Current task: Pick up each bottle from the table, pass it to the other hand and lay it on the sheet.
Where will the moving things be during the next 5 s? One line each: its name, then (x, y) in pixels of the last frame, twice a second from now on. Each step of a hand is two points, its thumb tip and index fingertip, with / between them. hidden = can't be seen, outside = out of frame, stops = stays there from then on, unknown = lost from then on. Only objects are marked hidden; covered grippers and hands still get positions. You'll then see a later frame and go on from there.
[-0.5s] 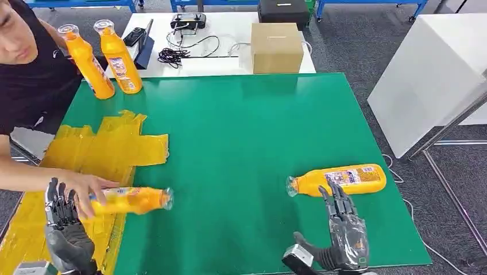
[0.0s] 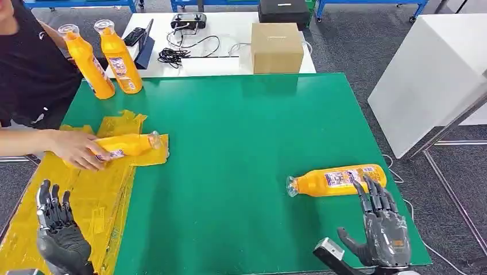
orange juice bottle: (339, 181) (339, 181) (339, 181) (339, 181) (339, 181) (339, 181) (342, 184) (335, 182) (276, 156) (224, 146) (189, 158)
orange juice bottle: (111, 150) (93, 117) (74, 84) (65, 67) stops
left robot hand: (43, 238)/(46, 181) (44, 237)/(49, 178) (45, 235)/(52, 174) (47, 230)/(57, 170) (51, 224)/(62, 167) (50, 220)/(63, 163) (55, 218)/(71, 163) (70, 216)/(85, 163) (117, 214)/(117, 163) (153, 210)/(138, 161) (161, 205)/(137, 156)
right robot hand: (340, 229)/(355, 182) (353, 224)/(365, 177) (366, 218)/(375, 171) (368, 210)/(371, 165) (354, 202)/(357, 157) (345, 198)/(346, 161) (351, 198)/(353, 169) (347, 195)/(352, 170) (294, 175)/(295, 143) (248, 168)/(245, 131) (219, 180)/(213, 142)
human hand: (99, 137)/(110, 157) (84, 115)/(96, 134) (70, 93)/(81, 110) (69, 94)/(72, 107) (72, 100)/(70, 112) stops

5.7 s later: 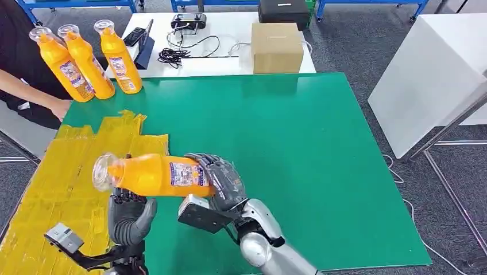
orange juice bottle: (156, 175) (137, 184) (128, 193) (132, 206) (137, 209) (138, 210) (138, 211) (134, 209) (117, 199) (115, 199) (115, 205)
left robot hand: (153, 201)/(128, 155) (136, 207)/(115, 159) (131, 213)/(113, 163) (145, 219)/(128, 164) (154, 223)/(136, 173) (154, 223)/(141, 183) (153, 224)/(141, 185) (151, 220)/(135, 184) (141, 211)/(128, 179) (135, 218)/(141, 184) (134, 221)/(139, 186)
right robot hand: (194, 198)/(186, 155) (177, 208)/(167, 163) (167, 218)/(160, 174) (170, 226)/(159, 185) (171, 227)/(160, 186) (170, 229)/(161, 186) (166, 232)/(164, 183) (170, 234)/(172, 180) (203, 229)/(200, 174) (223, 224)/(216, 168) (222, 223)/(214, 168)
human hand: (72, 103)/(65, 120) (72, 103)/(65, 120) (72, 102)/(65, 119) (72, 101)/(65, 119) (72, 101)/(65, 118) (72, 100)/(66, 116) (72, 99)/(66, 115) (72, 98)/(68, 112) (72, 97)/(70, 107) (71, 98)/(69, 107) (69, 108)/(69, 116)

